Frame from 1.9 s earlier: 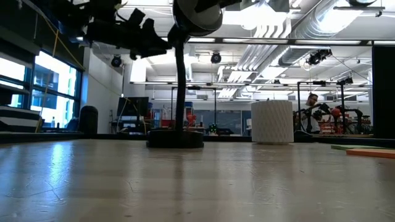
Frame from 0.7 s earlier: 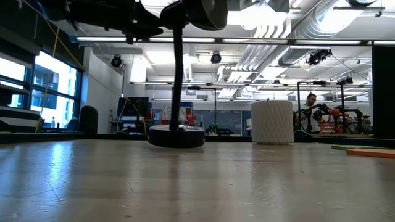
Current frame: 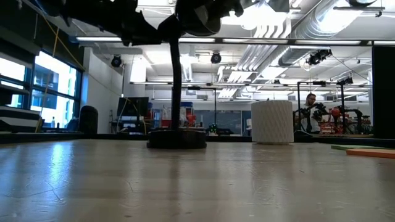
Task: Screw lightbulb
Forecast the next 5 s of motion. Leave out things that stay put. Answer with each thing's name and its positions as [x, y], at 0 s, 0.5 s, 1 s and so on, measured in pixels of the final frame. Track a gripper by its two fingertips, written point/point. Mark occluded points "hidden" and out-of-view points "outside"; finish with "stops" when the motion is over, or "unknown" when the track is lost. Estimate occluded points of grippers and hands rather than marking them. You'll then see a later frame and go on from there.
white lightbulb: [206, 7] [211, 5] [217, 3] [222, 1] [224, 1] [227, 1] [226, 1] [222, 3] stops
robot's left gripper: [161, 42]/[163, 38] [160, 39]/[163, 37] [148, 40]/[154, 42] [146, 13]/[151, 16] outside outside outside outside [198, 3]/outside outside outside
robot's right gripper: [186, 11]/[198, 19] [189, 13]/[201, 20] [199, 9]/[209, 11] outside outside outside outside outside/[216, 2] outside/[216, 2] outside/[216, 0] outside

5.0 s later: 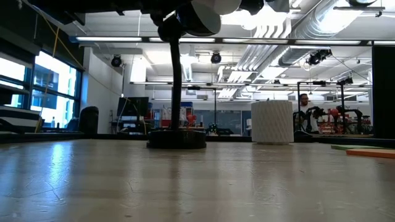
white lightbulb: [219, 2] [221, 1] hidden hidden hidden hidden hidden hidden [213, 2] [210, 3] [204, 3]
robot's left gripper: outside outside outside outside outside outside outside outside [147, 39]/[153, 36] [151, 38]/[156, 33] [159, 39]/[163, 34]
robot's right gripper: outside outside outside outside outside outside outside outside outside [207, 4]/[215, 7] outside

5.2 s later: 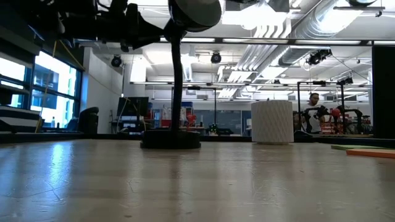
robot's left gripper: [161, 39]/[165, 33] [161, 43]/[164, 36] [166, 48]/[168, 41] [172, 36]/[170, 29] [171, 13]/[168, 9] [160, 65]/[161, 65] [178, 71]/[179, 70] [185, 51]/[185, 51] [191, 48]/[191, 48] [192, 48]/[192, 48] [194, 47]/[194, 47]
robot's right gripper: outside [188, 6]/[199, 1] [188, 15]/[198, 5] [191, 18]/[201, 9] [189, 11]/[203, 12] [192, 14]/[205, 13] [196, 14]/[208, 9] [192, 12]/[204, 7] [187, 21]/[198, 14] [189, 21]/[200, 14] [186, 18]/[201, 16]

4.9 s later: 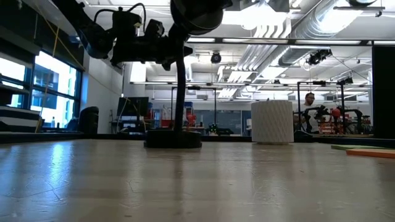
white lightbulb: [200, 4] [199, 4] [201, 5] [203, 4] [204, 4] [204, 4] [199, 3] [200, 3] [206, 3] [207, 3] [209, 3]
robot's left gripper: [193, 48]/[193, 47] [193, 47]/[193, 46] [188, 49]/[188, 49] [183, 51]/[183, 51] [174, 58]/[174, 58] [177, 36]/[177, 36] [182, 31]/[182, 31] [184, 36]/[184, 36] [184, 38]/[184, 38] [187, 31]/[187, 31] [187, 28]/[187, 28]
robot's right gripper: [187, 20]/[201, 16] [186, 15]/[202, 17] [185, 13]/[201, 21] [189, 5]/[204, 14] [190, 6]/[203, 10] [192, 10]/[202, 9] [188, 21]/[194, 13] [190, 16]/[200, 8] [193, 12]/[202, 3] [192, 17]/[200, 6] [189, 13]/[203, 10]

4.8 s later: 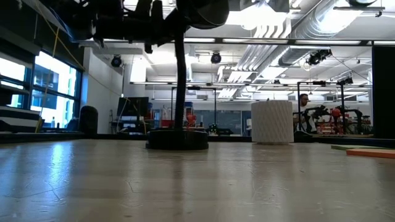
black gooseneck desk lamp: [187, 69] [188, 69] [193, 68] [195, 68] [196, 68] [196, 68] [196, 68] [193, 66] [191, 66] [189, 69] [192, 70]
white lightbulb: [209, 3] [210, 3] [214, 2] [216, 2] [217, 2] [218, 2] [218, 2] [221, 2] [220, 3] [210, 6] [213, 7]
robot's left gripper: [187, 30]/[187, 30] [185, 27]/[185, 27] [180, 31]/[180, 31] [185, 42]/[185, 42] [188, 42]/[188, 42] [188, 43]/[188, 43] [187, 44]/[187, 44] [177, 34]/[177, 34] [170, 21]/[170, 21] [164, 39]/[164, 39] [167, 36]/[167, 36]
robot's right gripper: [190, 14]/[202, 9] [187, 10]/[203, 12] [182, 1]/[201, 8] [187, 9]/[203, 9] [192, 8]/[204, 6] [196, 10]/[207, 8] outside outside outside [208, 5]/[217, 11] [206, 10]/[216, 18]

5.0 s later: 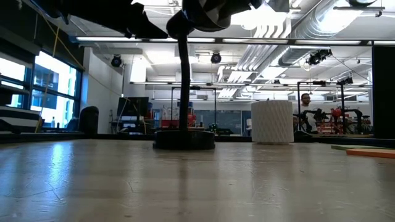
robot's right gripper: [206, 10]/[216, 18] [200, 7]/[211, 16] [204, 11]/[216, 17] [211, 19]/[221, 25] [215, 19]/[226, 24] [216, 19]/[226, 23] [219, 15]/[230, 19] [224, 19]/[234, 23] [229, 21]/[238, 25] [270, 5]/[279, 2] outside

